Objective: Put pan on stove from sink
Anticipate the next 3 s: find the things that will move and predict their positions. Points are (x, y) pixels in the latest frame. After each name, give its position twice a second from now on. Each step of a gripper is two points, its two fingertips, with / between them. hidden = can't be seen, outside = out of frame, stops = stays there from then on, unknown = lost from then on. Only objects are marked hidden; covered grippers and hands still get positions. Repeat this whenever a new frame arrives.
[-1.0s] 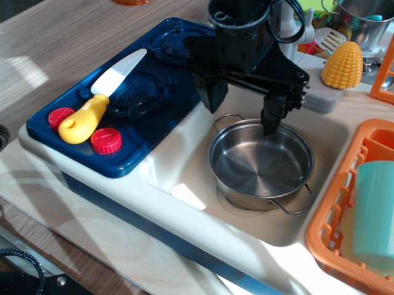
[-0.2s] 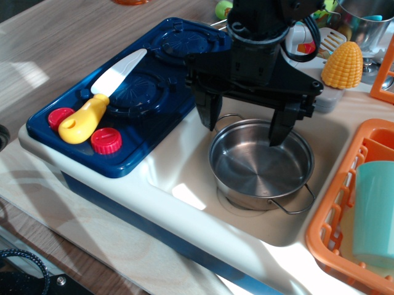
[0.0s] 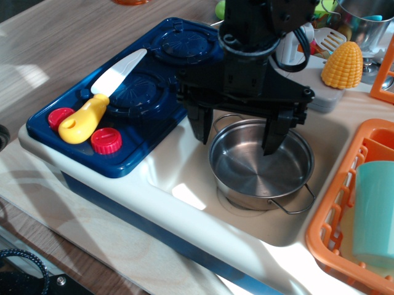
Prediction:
steel pan: (262, 165) (262, 165) (262, 165) (262, 160) (262, 156) (243, 115) (206, 54)
black robot gripper: (205, 144)/(265, 155) (195, 180)/(255, 185) (194, 195)/(251, 197) (198, 179)/(237, 179) (202, 163)/(223, 161) (182, 116)/(198, 115) (146, 57)/(159, 57)

